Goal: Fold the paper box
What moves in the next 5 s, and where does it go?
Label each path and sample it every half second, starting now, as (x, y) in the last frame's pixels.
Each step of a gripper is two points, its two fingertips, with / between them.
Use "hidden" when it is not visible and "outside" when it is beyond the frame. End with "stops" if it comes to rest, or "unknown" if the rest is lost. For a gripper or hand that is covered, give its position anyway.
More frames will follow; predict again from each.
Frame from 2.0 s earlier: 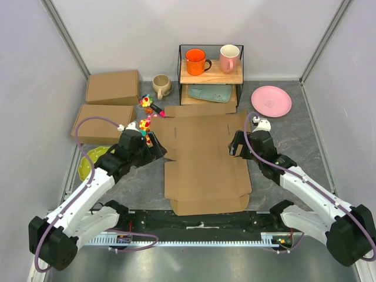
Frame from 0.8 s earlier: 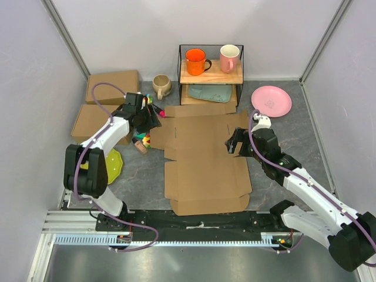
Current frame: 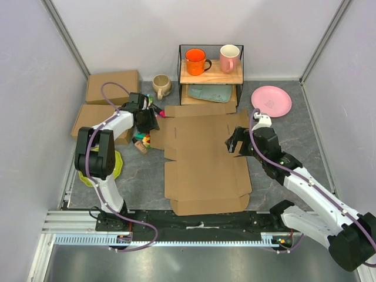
flat brown cardboard box blank: (205, 157) (205, 157) (214, 159) (208, 170) (203, 170) (207, 185) (207, 167) (210, 170) (212, 172) (213, 173) (213, 176)
robot's left gripper: (150, 132)/(159, 129) (159, 130)/(159, 130) (174, 119)/(174, 119) (163, 138)/(163, 138) (168, 132)/(168, 132) (169, 147)/(169, 147) (167, 135)/(167, 135) (172, 139)/(172, 139) (175, 141)/(175, 141) (174, 141)/(174, 141) (173, 144)/(173, 144)
robot's right gripper: (227, 141)/(245, 143) (229, 140)/(248, 142) (241, 126)/(261, 127) (241, 132)/(261, 134) (242, 135)/(262, 136) (235, 132)/(255, 133) (219, 105)/(238, 102) (207, 113)/(225, 104) (204, 117)/(218, 106) (207, 115)/(214, 109) (205, 120)/(214, 111)

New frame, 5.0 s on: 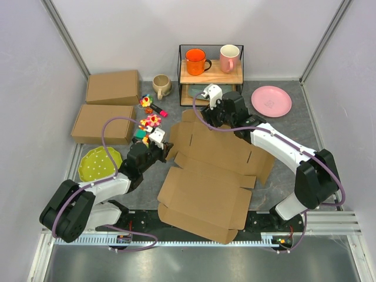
flat brown cardboard box blank: (213, 176) (212, 176) (197, 180) (198, 177) (209, 185) (212, 187) (212, 185) (213, 184) (213, 183) (209, 185) (206, 190)
robot's left gripper: (173, 143)/(173, 143) (172, 143)/(172, 143) (165, 137)/(172, 140) (155, 132)/(163, 134) (160, 125)/(171, 128) (174, 118)/(185, 126) (179, 118)/(188, 129) (180, 114)/(189, 125) (187, 114)/(194, 125) (198, 129)/(198, 129) (200, 134)/(200, 134)
robot's right gripper: (205, 119)/(214, 111) (206, 119)/(208, 117) (209, 128)/(209, 128) (210, 124)/(210, 124) (211, 132)/(211, 132) (211, 135)/(211, 135) (209, 132)/(209, 132) (211, 129)/(211, 129) (212, 130)/(212, 130) (214, 133)/(214, 133) (214, 136)/(214, 136)

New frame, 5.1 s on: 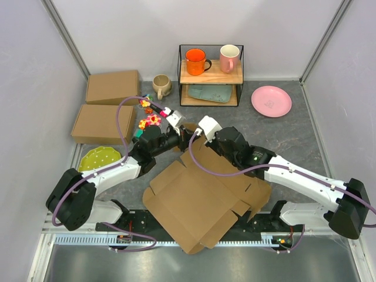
flat brown cardboard box blank: (206, 190) (206, 192) (207, 194) (207, 195) (209, 196) (211, 197) stops
robot's left gripper: (200, 135)/(200, 135) (181, 130)/(188, 134) (167, 136)/(173, 136) (166, 163)/(167, 163) (175, 159)/(176, 159) (184, 161)/(184, 161) (193, 168)/(193, 168) (191, 171)/(191, 171) (166, 154)/(171, 155) (165, 160)/(174, 161) (175, 155)/(175, 155)
robot's right gripper: (214, 137)/(214, 137) (212, 138)/(212, 138) (211, 141)/(211, 141) (210, 142)/(210, 142) (209, 143)/(209, 143) (208, 144)/(208, 144) (207, 146)/(207, 146) stops

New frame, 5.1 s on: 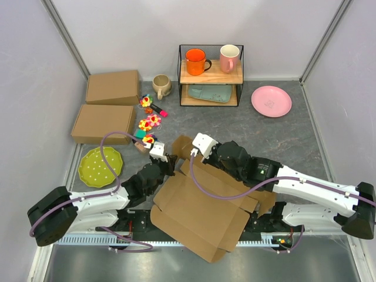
flat brown cardboard box blank: (210, 199) (210, 200) (212, 204) (213, 206) (211, 198) (209, 192) stops
robot's left gripper: (176, 155)/(176, 155) (180, 161)/(180, 161) (180, 165)/(180, 165) (179, 170)/(179, 170) (176, 164)/(176, 164) (181, 153)/(181, 153) (186, 157)/(186, 157) (189, 163)/(189, 163) (174, 163)/(176, 163) (171, 152)/(175, 152) (191, 150)/(193, 150)
robot's right gripper: (208, 147)/(208, 147) (210, 147)/(210, 147) (210, 148)/(210, 148) (209, 152)/(213, 146) (213, 151)/(214, 149) (215, 143)/(215, 143) (220, 143)/(220, 143) (221, 145)/(221, 145) (222, 145)/(222, 145) stops

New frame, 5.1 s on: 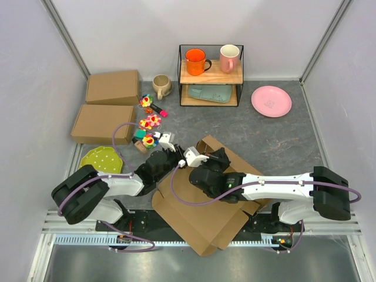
flat brown cardboard box blank: (210, 194) (210, 200) (209, 205) (209, 204) (205, 194) (204, 190) (204, 188) (203, 187) (203, 188) (204, 189) (205, 191)
robot's left gripper: (191, 152)/(194, 152) (193, 158)/(196, 159) (189, 163)/(196, 166) (189, 157)/(197, 160) (186, 143)/(194, 146) (183, 140)/(196, 145) (178, 137)/(191, 142) (173, 130)/(186, 138) (175, 134)/(187, 142) (157, 124)/(171, 128) (170, 134)/(183, 137)
robot's right gripper: (221, 148)/(221, 148) (223, 151)/(223, 151) (222, 153)/(222, 153) (220, 152)/(220, 152) (217, 142)/(217, 142) (217, 140)/(217, 140) (216, 140)/(216, 140) (215, 140)/(215, 140) (215, 141)/(215, 141) stops

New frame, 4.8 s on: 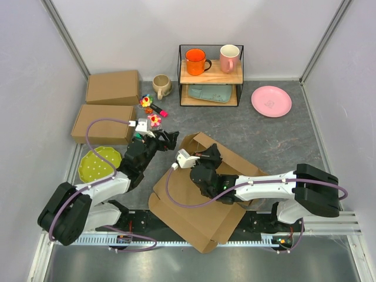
robot's left gripper: (163, 130)/(178, 131) (176, 137)/(189, 142) (174, 148)/(186, 154) (178, 146)/(190, 153) (185, 144)/(197, 151) (193, 150)/(196, 152) (194, 144)/(200, 148) (200, 140)/(200, 140) (197, 138)/(197, 138) stops
robot's right gripper: (214, 143)/(214, 143) (215, 144)/(215, 144) (215, 144)/(215, 144) (215, 144)/(215, 144) (214, 144)/(214, 144) (214, 145)/(214, 145) (214, 145)/(214, 145) (213, 145)/(213, 145) (205, 147)/(214, 138) (207, 135)/(225, 126) (206, 122)/(207, 122)

